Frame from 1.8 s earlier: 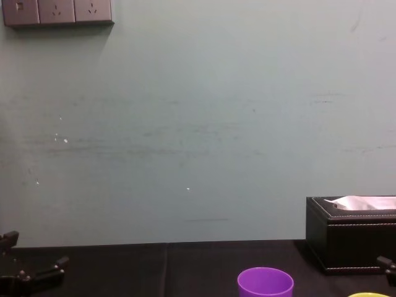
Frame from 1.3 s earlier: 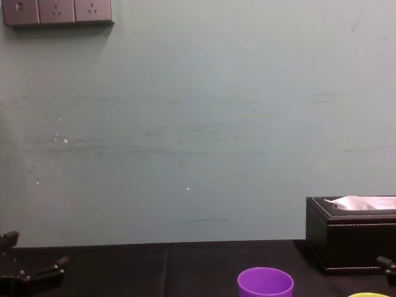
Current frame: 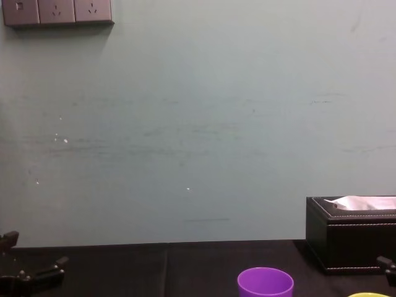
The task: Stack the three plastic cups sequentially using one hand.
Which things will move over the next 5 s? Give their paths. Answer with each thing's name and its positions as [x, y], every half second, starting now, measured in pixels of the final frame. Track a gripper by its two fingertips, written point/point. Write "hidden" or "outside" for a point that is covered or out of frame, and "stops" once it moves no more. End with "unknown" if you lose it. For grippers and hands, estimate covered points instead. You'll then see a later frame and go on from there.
right gripper: [379, 262]/[395, 247] [379, 262]/[395, 247] [379, 262]/[395, 247] [379, 262]/[395, 247] [379, 261]/[395, 247] [379, 253]/[395, 240] outside outside outside outside outside

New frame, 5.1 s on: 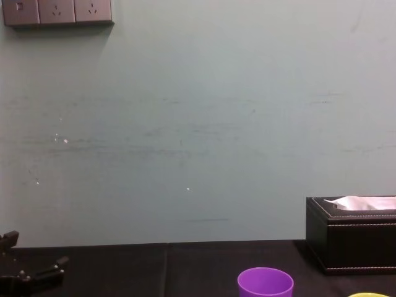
yellow plastic cup: [369, 295] [369, 295] [369, 295] [369, 295] [368, 294] [368, 288] [348, 247] [306, 222] [280, 235] [270, 240] [264, 247]
right gripper: outside outside outside outside outside outside [319, 249]/[348, 236] [278, 223]/[307, 212] [253, 236]/[281, 225] [243, 242]/[271, 231] [238, 250]/[266, 237]

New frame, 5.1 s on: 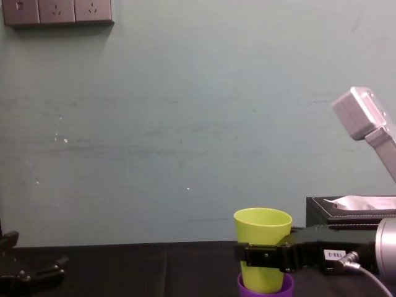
yellow plastic cup: [263, 249] [262, 253] [264, 274] [265, 288] stops
right gripper: [237, 251]/[265, 239] [236, 256]/[264, 243] [233, 259]/[268, 242] [235, 246]/[275, 227] [261, 244]/[301, 224] [320, 285]/[361, 260] outside outside outside outside outside

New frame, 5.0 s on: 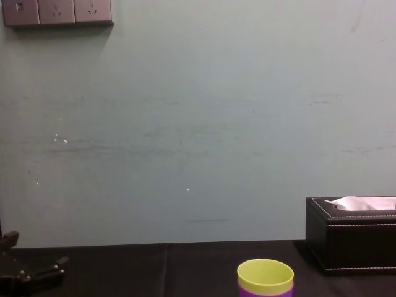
blue plastic cup: hidden hidden hidden hidden hidden [298, 280] [282, 232] [267, 219] [263, 226] [261, 233] [261, 238]
right gripper: outside outside outside outside outside [271, 296]/[300, 285] [257, 236]/[285, 223] [243, 220]/[270, 210] [239, 226]/[267, 216] [237, 233]/[265, 222] [237, 238]/[264, 227]

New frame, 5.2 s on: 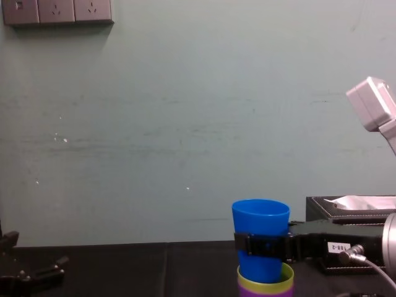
blue plastic cup: [260, 239] [265, 246] [265, 266] [265, 278] stops
right gripper: [237, 241]/[264, 230] [241, 247]/[269, 236] [238, 249]/[274, 235] [237, 246]/[277, 231] [267, 230]/[312, 218] [320, 246]/[371, 236] [340, 268]/[395, 258] stops

